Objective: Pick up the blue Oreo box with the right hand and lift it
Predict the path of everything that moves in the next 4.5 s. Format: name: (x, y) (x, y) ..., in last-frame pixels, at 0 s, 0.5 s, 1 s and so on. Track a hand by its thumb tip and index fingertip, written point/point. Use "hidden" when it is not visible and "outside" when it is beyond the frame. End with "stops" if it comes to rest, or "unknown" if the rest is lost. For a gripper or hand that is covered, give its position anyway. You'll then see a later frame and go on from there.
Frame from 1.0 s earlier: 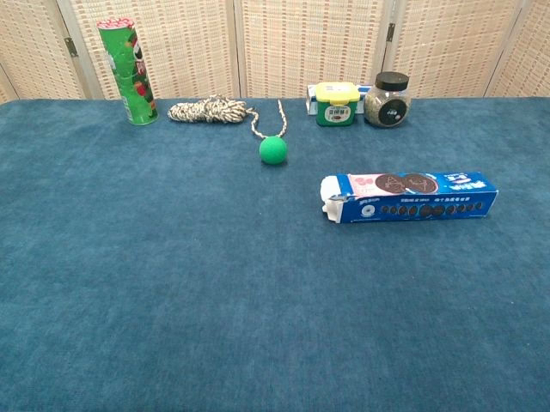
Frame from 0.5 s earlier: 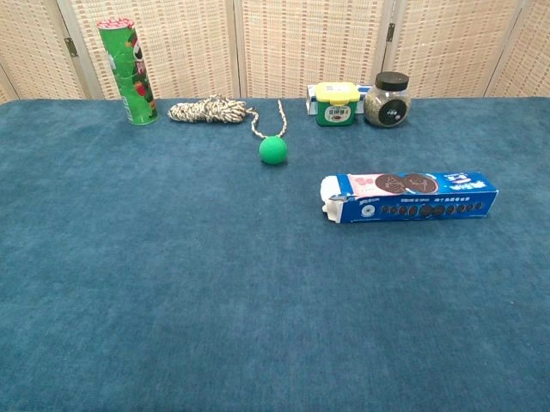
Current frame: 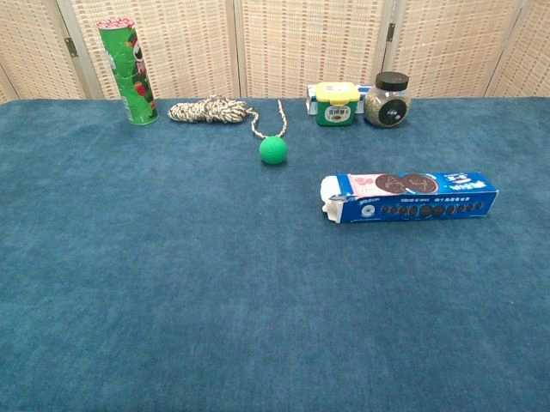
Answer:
blue Oreo box: (410, 197) (410, 197) (410, 197) (407, 195) (419, 175) (451, 131) (491, 75) (454, 70) (380, 154) (365, 237)
blue cookie packet with Oreo print: hidden hidden hidden hidden hidden hidden (431, 159) (446, 178) stops
right robot hand: outside (518, 191)/(484, 147) (496, 206)/(468, 169) (483, 202)/(465, 170) (493, 170)/(476, 138) (519, 120)/(496, 87) outside outside (467, 153)/(455, 99) (463, 225)/(436, 146)

